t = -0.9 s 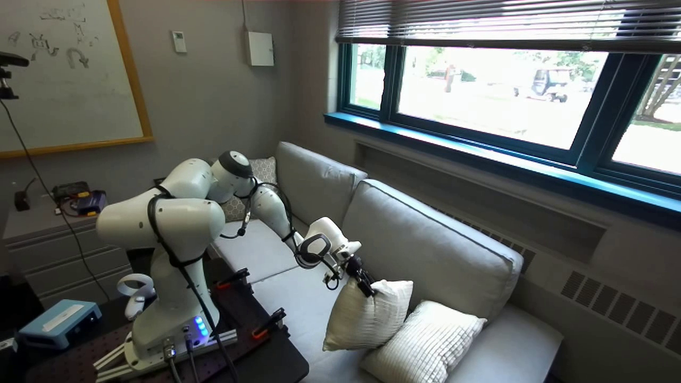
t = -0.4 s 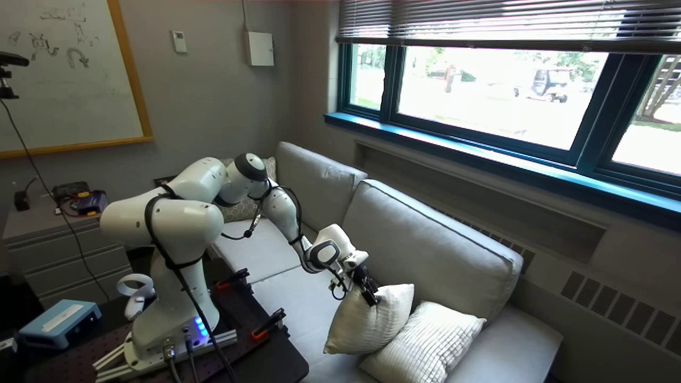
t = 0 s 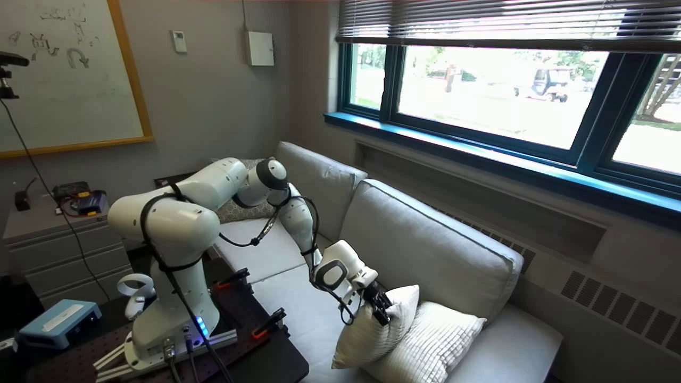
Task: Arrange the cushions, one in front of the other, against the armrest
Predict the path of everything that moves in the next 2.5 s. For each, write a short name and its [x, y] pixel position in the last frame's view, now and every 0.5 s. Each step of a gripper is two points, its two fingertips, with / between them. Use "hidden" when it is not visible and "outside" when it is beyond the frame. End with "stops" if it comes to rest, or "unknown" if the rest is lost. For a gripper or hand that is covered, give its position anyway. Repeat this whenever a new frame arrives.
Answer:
plain white cushion: [376, 327] [395, 336] [392, 337] stops
gripper: [395, 321]/[395, 320] [434, 346]/[434, 344] [466, 360]/[467, 343] [476, 311]/[472, 289] [465, 247]/[457, 231] [438, 212]/[428, 201]

